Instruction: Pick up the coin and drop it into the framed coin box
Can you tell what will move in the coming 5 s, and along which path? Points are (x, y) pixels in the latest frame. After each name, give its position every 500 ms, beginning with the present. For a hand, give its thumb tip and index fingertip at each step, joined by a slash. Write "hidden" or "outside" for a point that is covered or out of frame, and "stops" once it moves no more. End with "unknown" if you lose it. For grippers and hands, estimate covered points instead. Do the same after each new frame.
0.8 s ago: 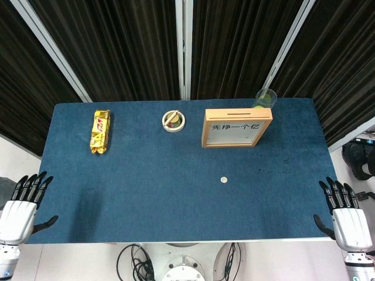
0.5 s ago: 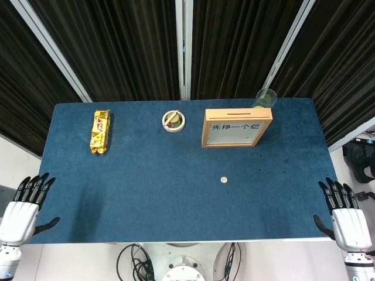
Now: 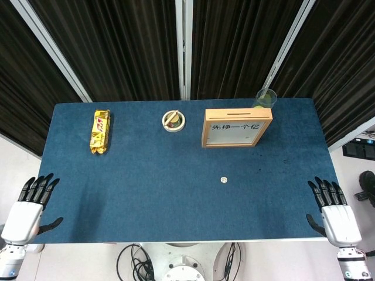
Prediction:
right robot hand: (307, 214)/(308, 181) (273, 202)/(265, 173) (243, 192)/(229, 166) (236, 189)/(225, 169) (232, 187)/(225, 175) (229, 186)/(223, 177) (228, 185)/(223, 177) (227, 184)/(222, 177) (226, 183)/(223, 178) (227, 184)/(226, 179) (229, 185)/(225, 179)

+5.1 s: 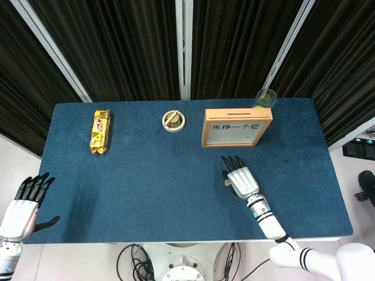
silver coin: (227, 183) (227, 183) (227, 183) (227, 181) (228, 162) (228, 134) (226, 111) hidden hidden hidden hidden
right robot hand: (229, 185)/(225, 179) (227, 185)/(224, 179) (227, 184)/(226, 180) (228, 183)/(227, 180) (229, 163)/(229, 160) (229, 136)/(229, 131) (230, 112)/(230, 107) (238, 114)/(238, 108) (242, 116)/(242, 110) (241, 116)/(241, 110) (242, 116)/(242, 102)

